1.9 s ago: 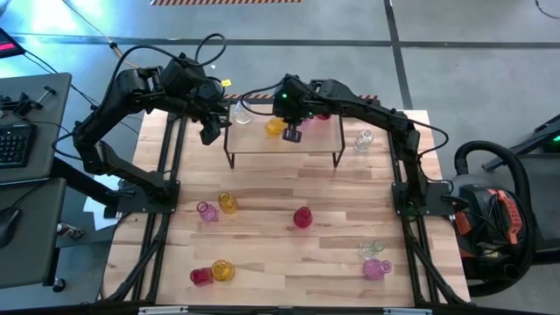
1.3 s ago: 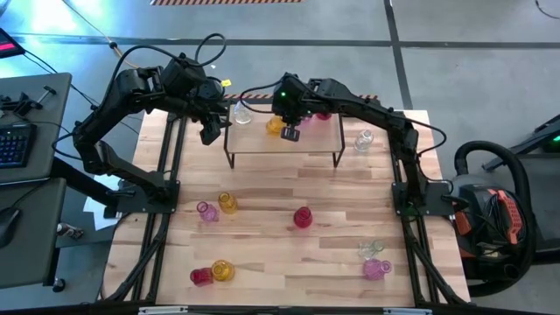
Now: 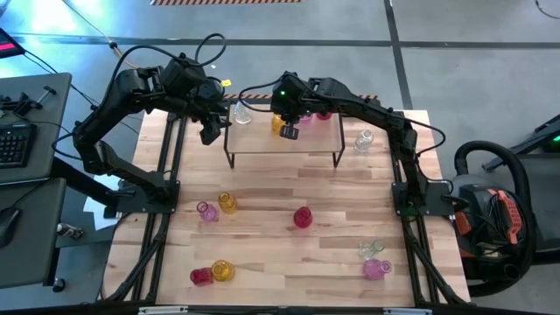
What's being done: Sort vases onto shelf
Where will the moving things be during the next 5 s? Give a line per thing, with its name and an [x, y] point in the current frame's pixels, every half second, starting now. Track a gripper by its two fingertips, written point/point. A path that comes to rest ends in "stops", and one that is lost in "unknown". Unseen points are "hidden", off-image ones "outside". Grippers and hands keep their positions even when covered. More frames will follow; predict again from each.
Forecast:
small amber glass vase: [278, 124] [281, 123] [279, 122] [276, 120] [273, 117] stops
robot's right gripper: [282, 114]/[282, 112] [288, 115]/[289, 113] [290, 126]/[290, 124] [284, 124]/[284, 122] [279, 121]/[280, 120] [279, 117]/[279, 116] [285, 115]/[285, 114] [297, 110]/[297, 108] [312, 90]/[312, 89] [315, 96]/[315, 94] [312, 97]/[312, 95]

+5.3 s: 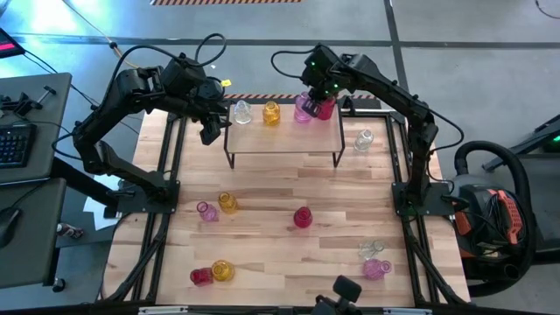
robot's left gripper: [227, 112]/[231, 124] [227, 112]/[231, 124] [227, 112]/[231, 124] [227, 112]/[231, 124] [227, 112]/[231, 124] [227, 112]/[231, 124] [227, 112]/[231, 124] [227, 112]/[231, 124] [227, 112]/[231, 124] [235, 104]/[238, 117] [241, 105]/[244, 117]
robot's right gripper: [311, 97]/[311, 95] [306, 98]/[307, 97] [310, 94]/[311, 93] [319, 91]/[320, 89] [341, 122]/[341, 121] [345, 145]/[345, 144] [350, 160]/[350, 158] [351, 167]/[352, 165] [349, 171]/[350, 170] stops

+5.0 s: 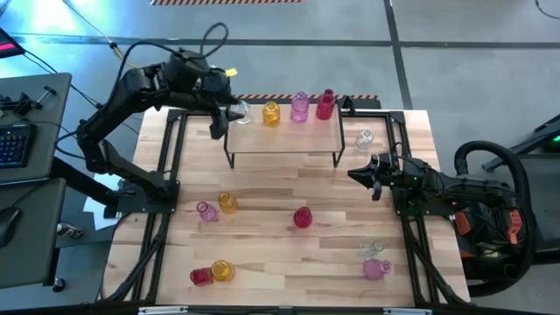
tall amber glass vase: [227, 203] [227, 203] [227, 203] [227, 203] [227, 203] [227, 203] [227, 203] [226, 203] [229, 202] [233, 200] [243, 185]
robot's left gripper: [241, 105]/[244, 117] [225, 143]/[227, 154] [220, 162]/[222, 173] [217, 178]/[219, 188] [223, 182]/[226, 193] [223, 186]/[225, 197] [222, 186]/[224, 196] [220, 188]/[222, 198] [221, 192]/[222, 193] [226, 192]/[226, 193] [238, 175]/[238, 176]

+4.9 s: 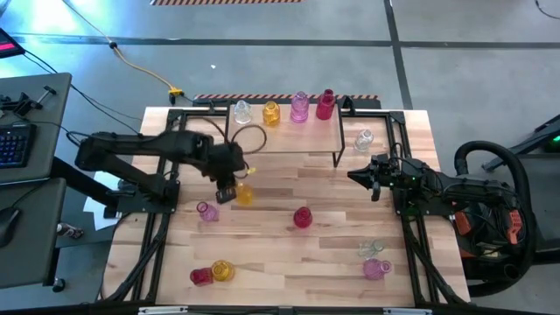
tall amber glass vase: [242, 192] [251, 154] [260, 130] [269, 106] [269, 114] [270, 122] [270, 128] [272, 128] stops
robot's left gripper: [235, 181]/[235, 183] [241, 143]/[242, 145] [243, 111]/[244, 113] [256, 96]/[257, 98] [260, 110]/[260, 113] [262, 119]/[262, 121] [262, 117]/[263, 119] [264, 115]/[264, 120] stops

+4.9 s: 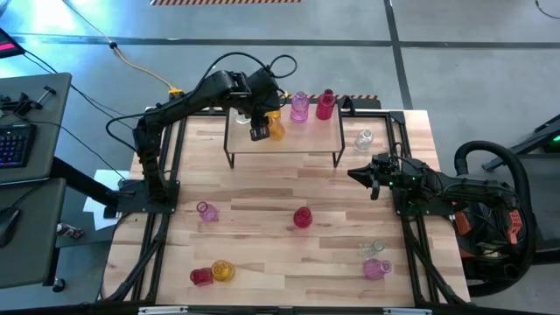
robot's left gripper: [265, 113]/[267, 121] [267, 111]/[269, 119] [267, 109]/[269, 117] [268, 109]/[269, 117] [268, 106]/[270, 114] [267, 104]/[269, 112] [271, 104]/[273, 112] [272, 100]/[274, 109] [261, 125]/[263, 134] [252, 127]/[256, 135] [235, 119]/[238, 128]
robot's right gripper: [347, 173]/[347, 172] [347, 173]/[347, 172] [347, 173]/[347, 172] [347, 173]/[347, 172] [347, 173]/[347, 172] [347, 173]/[347, 172] [347, 173]/[347, 172] [348, 170]/[348, 170] [351, 163]/[351, 162] [354, 166]/[353, 165] [357, 161]/[354, 159]

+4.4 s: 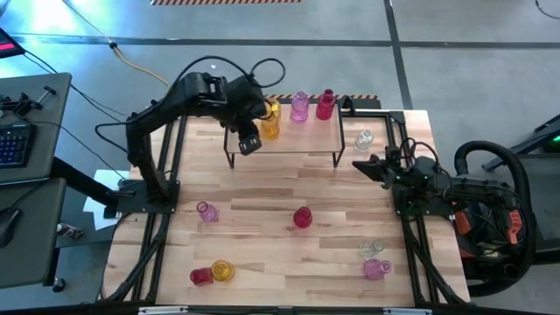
robot's left gripper: [254, 128]/[258, 136] [239, 121]/[242, 129] [222, 115]/[225, 124] [212, 116]/[214, 125] [202, 125]/[204, 134] [196, 128]/[198, 137] stops
robot's right gripper: [353, 164]/[353, 163] [356, 163]/[353, 161] [345, 155]/[344, 153] [317, 181]/[320, 178] [310, 203]/[316, 200] [306, 214]/[312, 210] [305, 212]/[309, 210] [307, 210]/[307, 210] stops

